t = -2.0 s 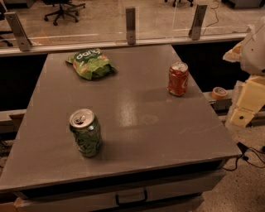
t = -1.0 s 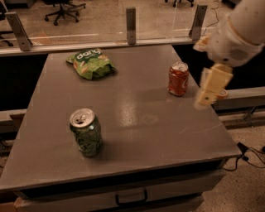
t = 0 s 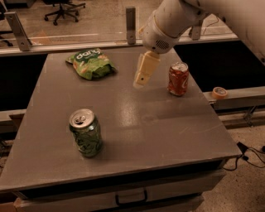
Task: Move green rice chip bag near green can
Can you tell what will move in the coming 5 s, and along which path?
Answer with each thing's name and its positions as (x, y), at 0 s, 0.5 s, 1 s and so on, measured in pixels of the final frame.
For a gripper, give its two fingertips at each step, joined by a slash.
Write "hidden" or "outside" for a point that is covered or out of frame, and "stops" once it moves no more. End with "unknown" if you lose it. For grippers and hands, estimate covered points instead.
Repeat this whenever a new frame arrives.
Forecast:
green rice chip bag: (91, 64) (91, 64) (91, 64) (91, 64) (91, 63) (92, 61) (95, 53) (90, 58) (76, 71) (70, 84) (75, 94)
robot gripper: (138, 86)/(140, 32) (124, 83)/(126, 38) (111, 80)/(113, 45) (100, 78)/(102, 51) (96, 76)/(99, 58) (95, 69)/(96, 59) (94, 54)/(95, 50) (92, 60)/(92, 55) (84, 73)/(84, 68) (83, 86)/(82, 78) (92, 96)/(89, 85)

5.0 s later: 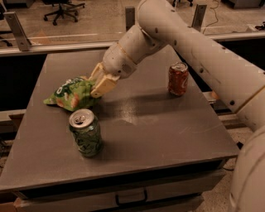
green rice chip bag: (75, 94) (88, 97) (98, 96) (102, 94) (100, 94) (97, 93) (96, 93) (96, 94) (96, 96) (97, 97) (98, 98)
robot gripper: (92, 96)/(89, 85) (107, 99)/(103, 88) (119, 97)/(112, 86) (126, 98)/(116, 84) (130, 106)/(112, 83) (134, 114)/(109, 83) (137, 118)/(108, 82) (133, 124)/(103, 85) (137, 119)/(109, 76) (145, 108)/(119, 61) (153, 98)/(130, 46)

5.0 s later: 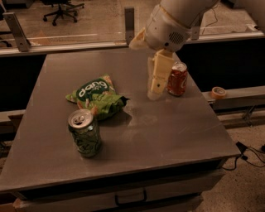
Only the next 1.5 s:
robot gripper: (153, 98)/(130, 46) (159, 74)/(147, 12) (176, 65)/(171, 2) (194, 54)/(197, 0)

